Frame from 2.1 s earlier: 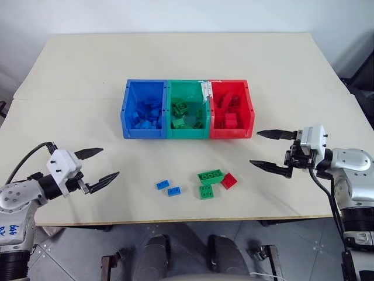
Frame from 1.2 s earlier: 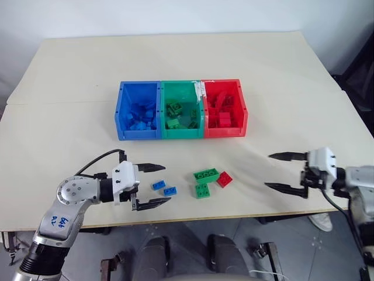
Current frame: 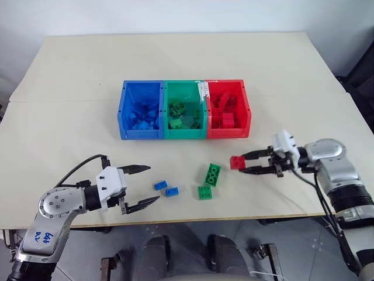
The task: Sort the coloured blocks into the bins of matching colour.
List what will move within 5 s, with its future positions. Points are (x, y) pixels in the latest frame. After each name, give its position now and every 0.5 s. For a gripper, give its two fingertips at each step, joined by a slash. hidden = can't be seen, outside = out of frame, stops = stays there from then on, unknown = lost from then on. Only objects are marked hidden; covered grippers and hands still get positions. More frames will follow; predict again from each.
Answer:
red square block: (237, 163) (236, 128) (234, 109) (230, 109) (227, 109) (224, 108) (223, 108) hidden hidden (221, 108) (222, 108)
long green block: (213, 174) (212, 175) (214, 175) (213, 174) (212, 172) (211, 168) (207, 144) (182, 99) (181, 111) stops
green square block: (205, 193) (205, 193) (206, 193) (203, 191) (200, 188) (198, 186) stops
left gripper: (151, 167)/(160, 197) (146, 158)/(158, 185) (150, 155)/(162, 183) (145, 162)/(157, 189) (139, 168)/(151, 196) (135, 173)/(146, 201) (134, 166)/(147, 194) (125, 153)/(143, 176) (134, 156)/(151, 182) (157, 152)/(165, 180) (138, 160)/(148, 188)
right gripper: (239, 157)/(238, 170) (247, 125)/(242, 144) (258, 130)/(254, 156) (236, 141)/(236, 166) (214, 153)/(219, 177) (198, 159)/(204, 182) (196, 133)/(196, 155) (178, 84)/(169, 107) (208, 103)/(201, 131) (290, 150)/(283, 179) (231, 152)/(233, 183)

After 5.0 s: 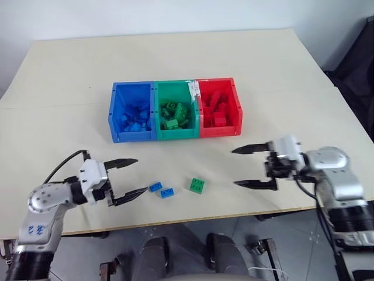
green square block: (197, 186) (194, 183) (187, 161) (174, 88) (169, 102) (167, 103) (167, 103) (171, 102) stops
small blue block: (155, 187) (156, 187) (156, 187) (155, 188) (156, 188) (154, 188) (154, 188) hidden (159, 197) stops
small blue block: (167, 193) (168, 193) (167, 193) (167, 194) (167, 194) (166, 194) (166, 194) (170, 189) (180, 168) (148, 114) (141, 106)
left gripper: (138, 160)/(148, 188) (134, 168)/(147, 196) (131, 170)/(146, 197) (116, 162)/(137, 185) (109, 164)/(128, 187) (97, 176)/(112, 201) (164, 173)/(169, 202) (173, 179)/(177, 201) (181, 164)/(183, 171) (146, 112)/(152, 117) (120, 99)/(137, 112)
right gripper: (231, 152)/(233, 183) (202, 164)/(206, 187) (190, 155)/(190, 168) (186, 89)/(179, 104) (209, 118)/(207, 148) (246, 148)/(247, 179) (247, 153)/(249, 184) (247, 158)/(250, 190) (246, 152)/(247, 184) (244, 143)/(243, 174) (245, 129)/(239, 159)

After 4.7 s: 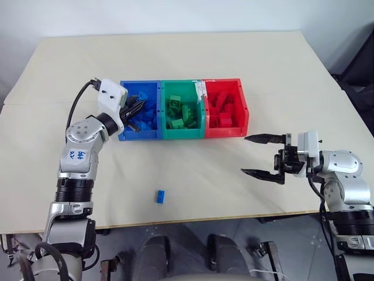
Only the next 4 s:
small blue block: (161, 197) (159, 197) (158, 197) (159, 197) (159, 197) (157, 180) (143, 125) (135, 103) (134, 110)
small blue block: (142, 97) (141, 111) stops
left gripper: (138, 96)/(146, 100) (107, 101)/(131, 119) (90, 165)/(104, 190) (134, 178)/(142, 207) (161, 185)/(165, 207) (165, 172)/(169, 187) (148, 112)/(156, 121) (131, 88)/(149, 101) (102, 122)/(124, 142)
right gripper: (244, 138)/(241, 170) (247, 122)/(238, 152) (239, 137)/(237, 169) (240, 143)/(240, 174) (240, 145)/(239, 177) (240, 144)/(239, 176) (245, 134)/(240, 164) (250, 124)/(240, 154) (247, 125)/(238, 154)

